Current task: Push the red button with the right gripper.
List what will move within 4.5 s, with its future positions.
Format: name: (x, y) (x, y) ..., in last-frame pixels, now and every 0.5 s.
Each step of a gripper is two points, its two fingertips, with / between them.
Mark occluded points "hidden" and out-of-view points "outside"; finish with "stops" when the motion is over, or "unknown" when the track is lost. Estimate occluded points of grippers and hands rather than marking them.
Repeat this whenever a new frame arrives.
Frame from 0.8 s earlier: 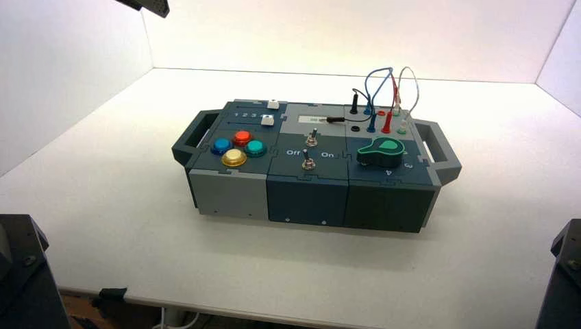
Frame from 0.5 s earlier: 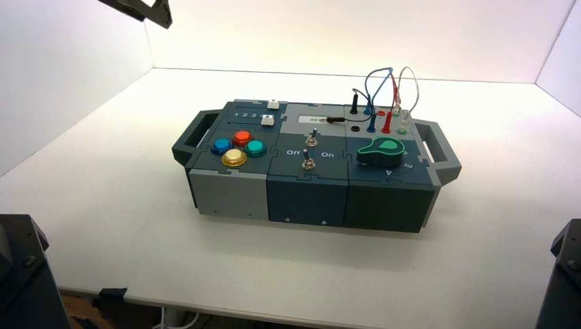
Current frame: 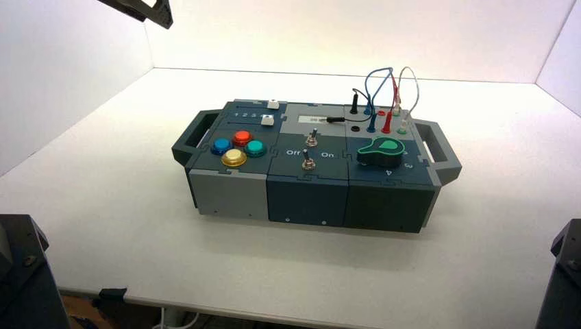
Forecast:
robot's left gripper: (121, 10)/(172, 25) (97, 4)/(150, 14) outside outside outside outside outside outside outside outside/(141, 9)
robot's right gripper: outside (391, 20)/(443, 15) (279, 38)/(324, 30) (270, 73)/(270, 73) (253, 116)/(253, 116) (240, 125)/(240, 125) (239, 125)/(239, 125) (237, 131)/(237, 131) (241, 127)/(247, 124) (226, 38)/(295, 20)

